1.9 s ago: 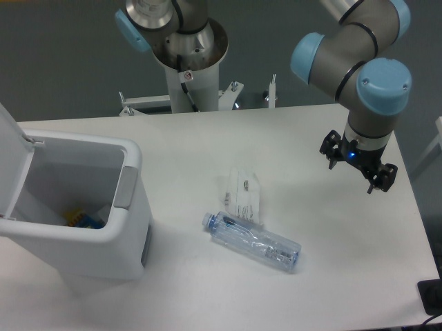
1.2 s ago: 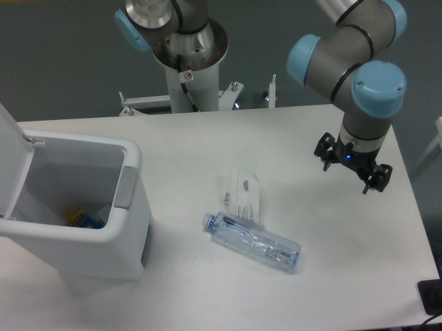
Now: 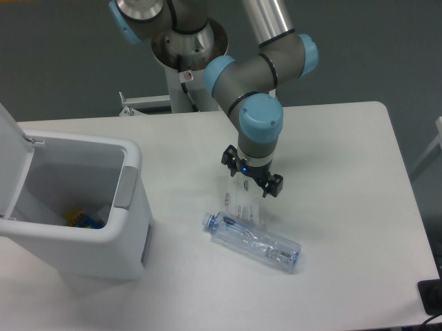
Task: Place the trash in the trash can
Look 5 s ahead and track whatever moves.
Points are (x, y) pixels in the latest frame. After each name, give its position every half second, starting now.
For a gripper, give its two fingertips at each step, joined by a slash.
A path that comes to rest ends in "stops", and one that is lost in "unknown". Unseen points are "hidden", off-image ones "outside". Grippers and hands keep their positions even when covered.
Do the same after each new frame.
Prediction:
white plastic wrapper: (243, 197) (243, 200) (243, 204) (252, 205) (257, 208) (255, 213) (230, 205) (161, 179) (114, 181) (99, 208) (95, 214)
gripper: (260, 190)/(231, 171) (255, 191)/(235, 177) (246, 189)/(246, 189) (251, 191)/(251, 191) (263, 203)/(263, 203) (271, 214)/(271, 214) (237, 195)/(237, 195) (160, 165)/(160, 165) (105, 158)/(105, 158) (92, 173)/(55, 144) (129, 176)/(82, 144)

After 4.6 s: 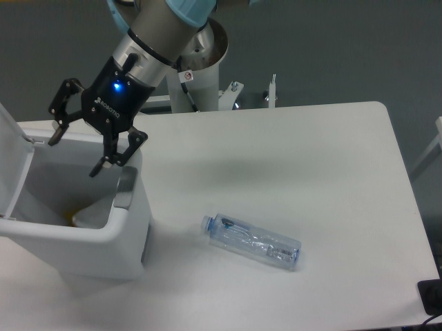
clear plastic bottle: (253, 242) (253, 242) (253, 242) (253, 242) (253, 242) (253, 242) (252, 241) (256, 233) (273, 236) (293, 242) (298, 243)
gripper: (97, 173)/(53, 139) (155, 186)/(105, 158) (237, 212)/(187, 199) (281, 242)/(240, 246) (305, 234)/(273, 251) (298, 238)/(270, 260) (294, 239)/(267, 263) (291, 253)/(277, 267) (295, 255)/(285, 265) (323, 268)/(312, 279) (351, 275)/(337, 287)

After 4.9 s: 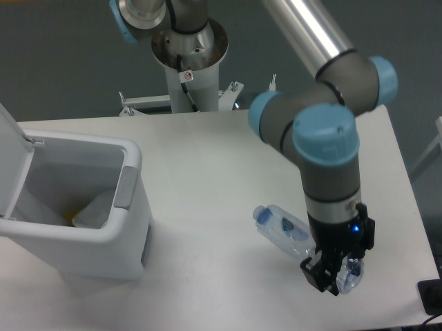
clear plastic bottle: (309, 247) (260, 229) (210, 210) (141, 205) (74, 212) (42, 216) (64, 214) (93, 211) stops
gripper: (355, 277)/(342, 289) (327, 258)/(309, 267) (257, 249)/(236, 250) (140, 245)/(116, 234) (49, 251)/(25, 238) (36, 252)/(11, 237) (56, 253)/(10, 227) (69, 251)/(9, 219) (156, 251)/(100, 225) (285, 231)/(233, 221) (353, 200)/(311, 188)

